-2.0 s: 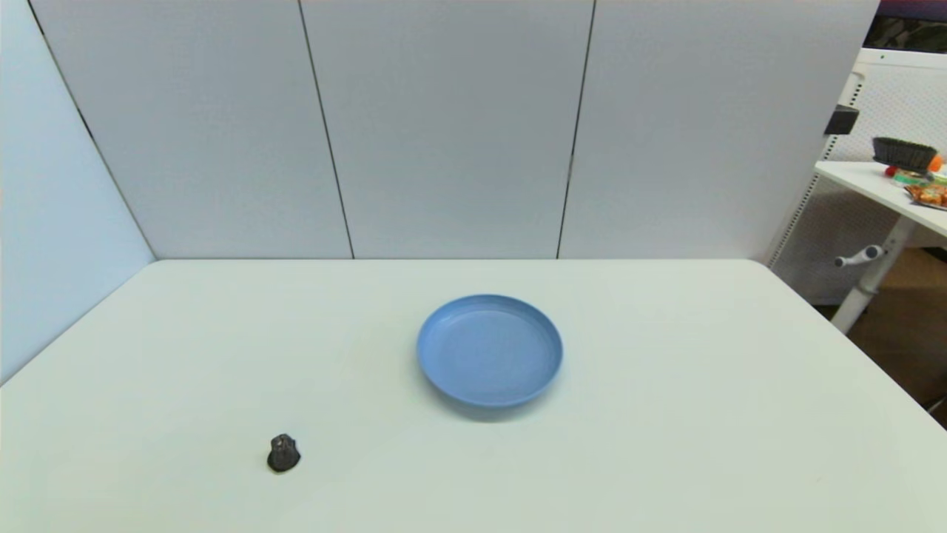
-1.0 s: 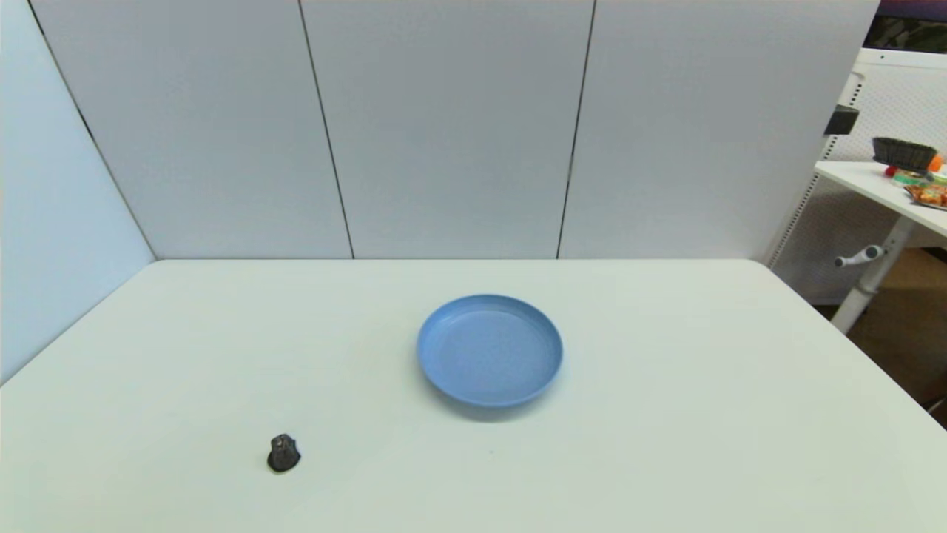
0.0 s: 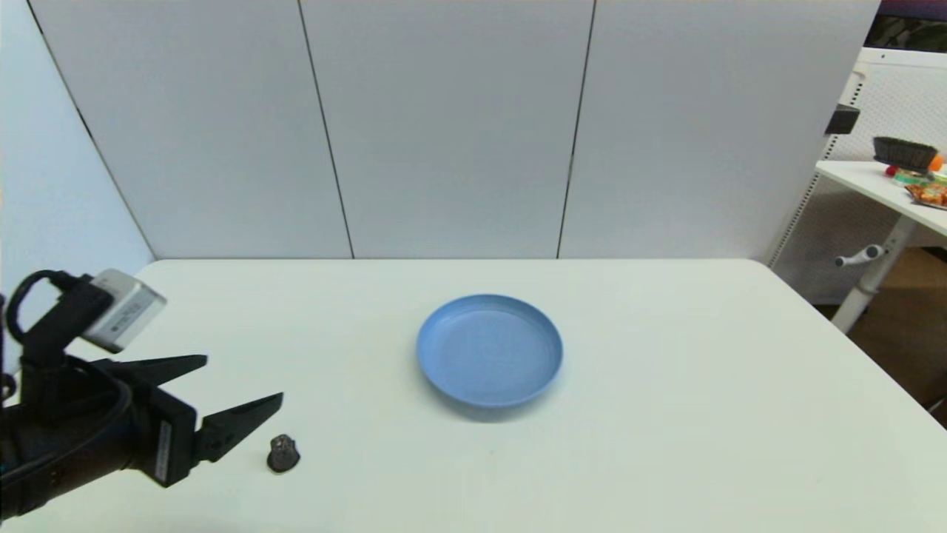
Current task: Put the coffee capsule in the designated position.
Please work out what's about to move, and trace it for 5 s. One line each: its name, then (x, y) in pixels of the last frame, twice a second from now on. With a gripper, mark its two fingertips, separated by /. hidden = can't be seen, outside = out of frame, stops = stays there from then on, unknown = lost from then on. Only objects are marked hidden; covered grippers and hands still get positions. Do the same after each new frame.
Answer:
robot's left gripper: (203, 366)/(276, 404) (265, 405)/(324, 447) (257, 403)/(318, 443) (257, 416)/(318, 453) (258, 423)/(318, 459) (256, 427)/(317, 461) (255, 436)/(315, 470) (254, 435)/(314, 468) (254, 435)/(314, 467) (266, 444)/(300, 462) (278, 449)/(289, 455)

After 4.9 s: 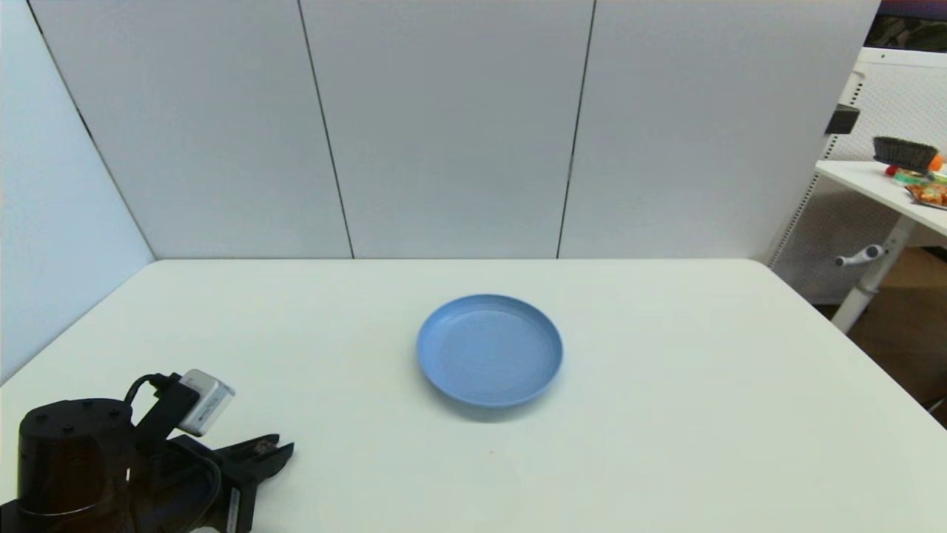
dark coffee capsule: (265, 455) hidden hidden hidden hidden hidden (497, 263) stops
robot's left gripper: (278, 449)/(289, 455) (282, 420)/(292, 426) (340, 255)/(350, 260) (442, 209)/(451, 213) (484, 247)/(492, 251) (491, 264)/(498, 268) (474, 259)/(502, 272) (447, 222)/(489, 240) (316, 243)/(378, 275) (21, 330)/(118, 365) outside/(57, 519)

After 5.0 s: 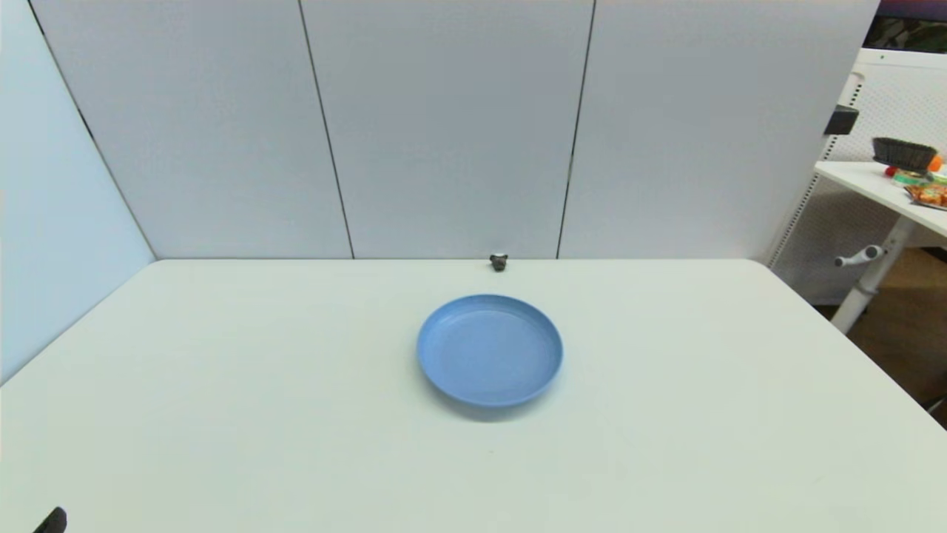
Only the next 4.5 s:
robot's left gripper: outside/(57, 519) outside stops

